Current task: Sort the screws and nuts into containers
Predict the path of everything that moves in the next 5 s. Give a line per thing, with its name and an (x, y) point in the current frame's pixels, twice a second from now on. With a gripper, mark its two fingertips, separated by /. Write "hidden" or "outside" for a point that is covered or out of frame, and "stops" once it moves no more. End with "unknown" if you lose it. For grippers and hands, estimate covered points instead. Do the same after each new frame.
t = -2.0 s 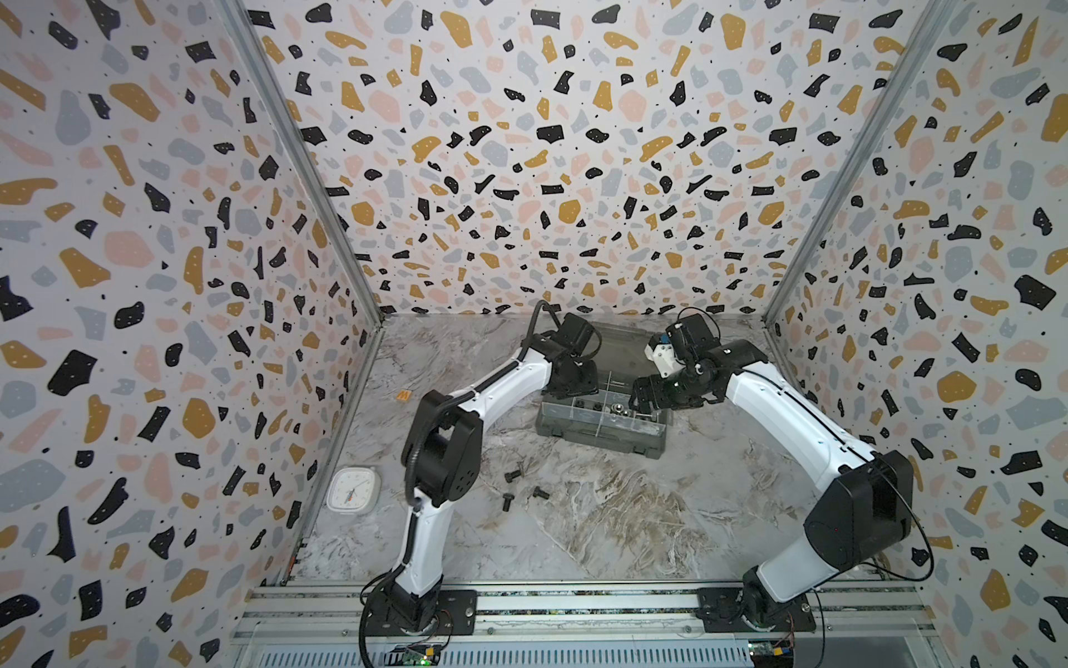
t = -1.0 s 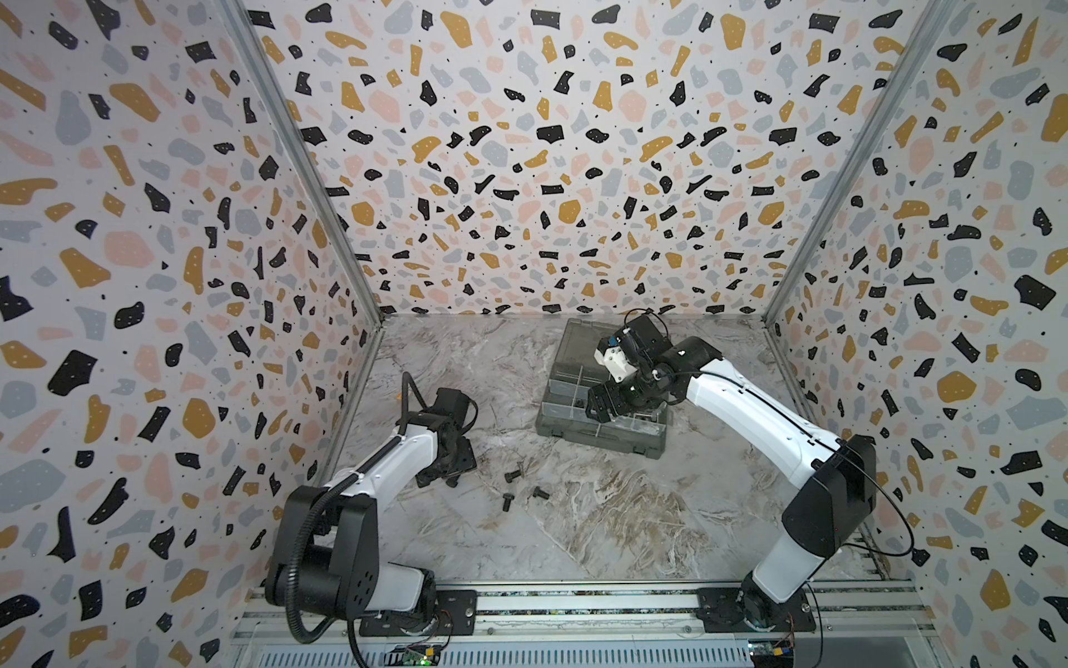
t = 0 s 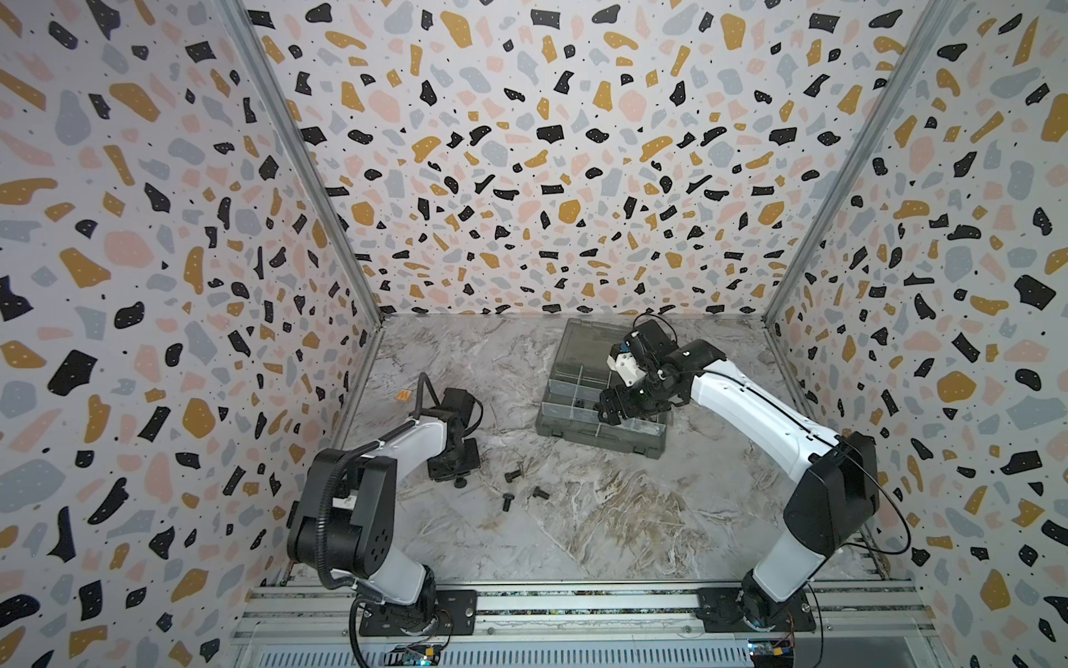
black bolt: (459, 481) (482, 432) (530, 384) (555, 385) (556, 394) stops
robot's left gripper: (456, 471)/(460, 470) (472, 418)/(475, 417) (540, 364)/(544, 363) (556, 375)/(559, 375) (549, 383)/(567, 381) (531, 382)/(555, 381) (491, 460)/(518, 462) (498, 467)/(520, 469) (498, 478)/(516, 479) (500, 477)/(516, 479) (507, 474)/(514, 475)
robot's right gripper: (599, 416)/(633, 409) (612, 411)/(646, 405) (620, 402)/(654, 399) (604, 402)/(635, 400) (606, 398)/(637, 396) (606, 400)/(638, 397) (592, 413)/(624, 407) (583, 440)/(615, 430) (591, 455)/(623, 444) stops

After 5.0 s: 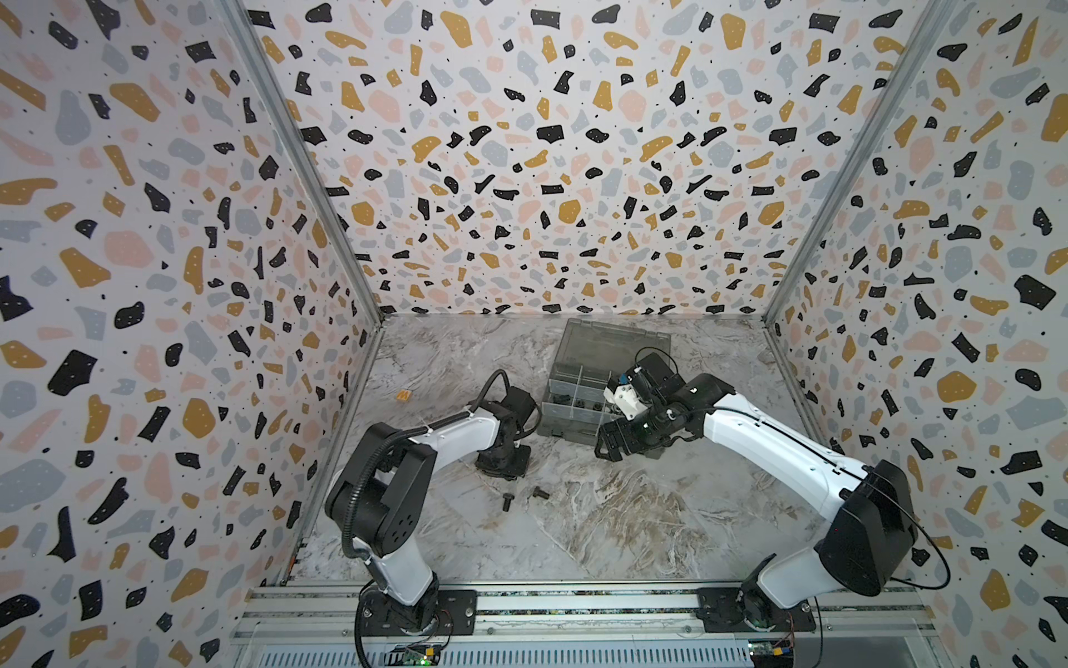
black bolt: (511, 474) hidden hidden hidden (562, 399) (562, 399) (562, 399) (562, 399) (562, 399) hidden hidden
robot's left gripper: (507, 474)/(514, 475) (518, 437)/(526, 438) (550, 385)/(557, 386) (553, 397)/(560, 397) (550, 373)/(575, 375) (499, 459)/(523, 461) (485, 502)/(507, 500) (490, 499)/(510, 497) (503, 499)/(518, 498) (513, 486)/(520, 486) (554, 398)/(561, 398)
robot's right gripper: (597, 451)/(629, 442) (599, 435)/(632, 427) (607, 424)/(639, 418) (599, 399)/(630, 395) (599, 396)/(630, 393) (594, 435)/(626, 427) (581, 458)/(613, 444) (574, 478)/(605, 461) (583, 478)/(615, 461) (600, 472)/(633, 458) (610, 449)/(644, 439)

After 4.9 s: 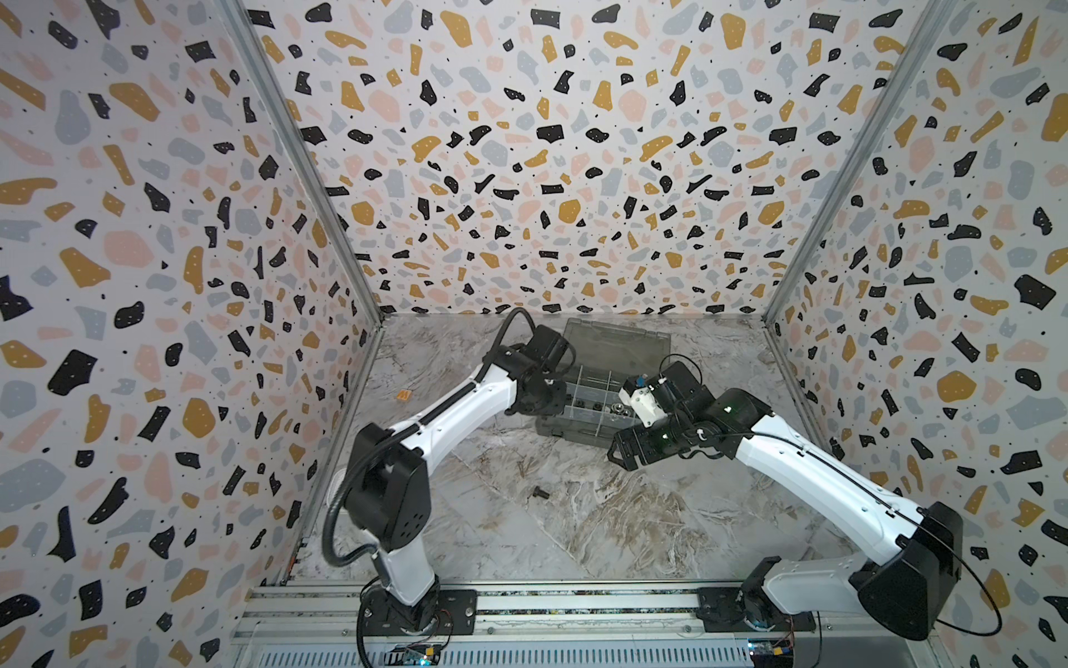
robot's left gripper: (547, 407)/(555, 408) (566, 384)/(573, 385) (555, 387)/(569, 388) (545, 388)/(566, 390) (515, 467)/(538, 468) (525, 487)/(548, 485) (533, 489)/(556, 490) (532, 492)/(554, 495) (535, 493)/(549, 495) (548, 474)/(560, 476) (566, 408)/(577, 410)
robot's right gripper: (609, 455)/(643, 444) (610, 410)/(643, 405) (605, 390)/(636, 387) (611, 392)/(643, 389) (596, 446)/(627, 434) (600, 486)/(632, 470) (613, 483)/(648, 469) (617, 483)/(652, 469) (619, 485)/(655, 471) (620, 485)/(656, 472) (610, 465)/(647, 454)

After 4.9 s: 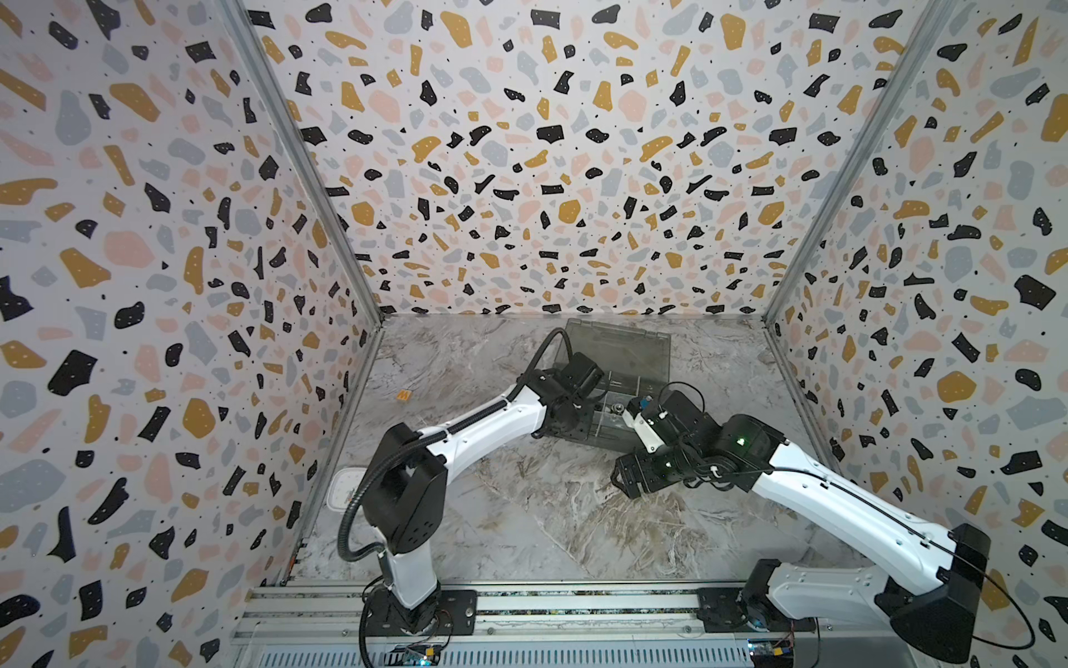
robot's left gripper: (566, 424)/(578, 426) (557, 385)/(568, 387) (553, 391)/(567, 394) (550, 385)/(569, 388) (508, 441)/(526, 442) (512, 454)/(529, 455) (576, 464)/(594, 473) (604, 483)/(619, 494) (602, 485)/(615, 495) (608, 490)/(609, 490) (600, 486)/(600, 486)
robot's right gripper: (613, 477)/(650, 465) (611, 428)/(648, 423) (603, 411)/(638, 407) (606, 411)/(640, 406) (603, 449)/(638, 439) (608, 468)/(643, 458) (639, 469)/(676, 463) (671, 489)/(711, 489) stops

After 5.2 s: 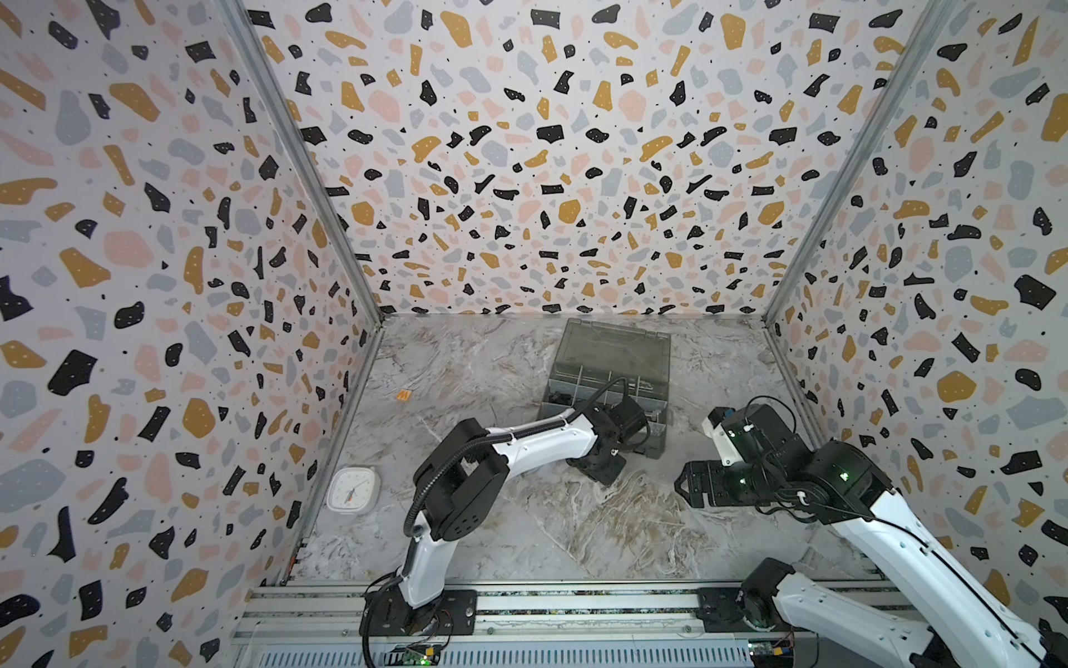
robot's left gripper: (598, 472)/(598, 472) (597, 423)/(597, 423) (595, 418)/(595, 418) (610, 424)/(610, 424) (620, 426)/(621, 426) (619, 430)/(620, 431) (619, 431)/(620, 431) (620, 429)/(622, 429) (614, 426)/(627, 432) (593, 387)/(608, 392) (517, 394)/(533, 396)
robot's right gripper: (676, 484)/(718, 484) (672, 464)/(714, 465) (666, 450)/(707, 452) (672, 449)/(712, 452) (680, 447)/(722, 450) (687, 448)/(729, 450) (689, 447)/(731, 450) (690, 446)/(731, 450) (690, 446)/(732, 450) (686, 437)/(727, 440) (662, 412)/(699, 417)

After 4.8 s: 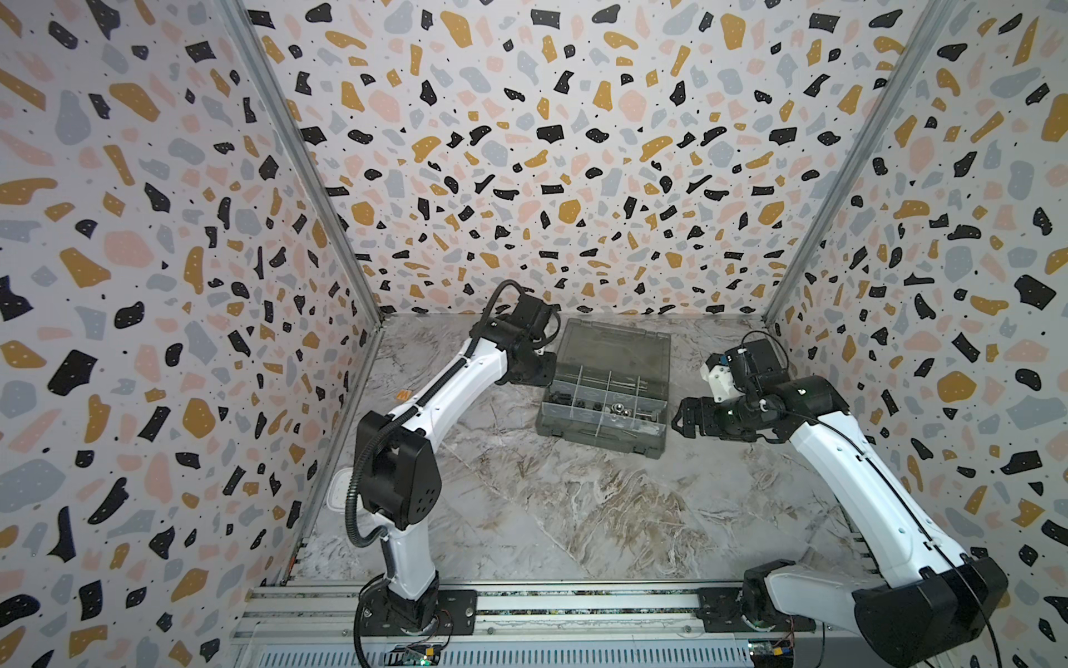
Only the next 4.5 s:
robot's left gripper: (536, 377)/(552, 379) (503, 409)/(516, 409) (496, 422)/(508, 422) (520, 440)/(530, 440) (526, 444)/(535, 445) (528, 454)/(537, 456) (528, 461)/(536, 462) (534, 462)/(534, 462) (552, 434)/(552, 434) (599, 422)/(600, 422)
robot's right gripper: (674, 423)/(713, 427) (646, 394)/(681, 400) (629, 378)/(663, 382) (636, 396)/(672, 398) (643, 407)/(679, 408) (646, 413)/(682, 414) (647, 415)/(683, 416) (648, 417)/(685, 418) (651, 423)/(688, 424) (658, 425)/(695, 426)

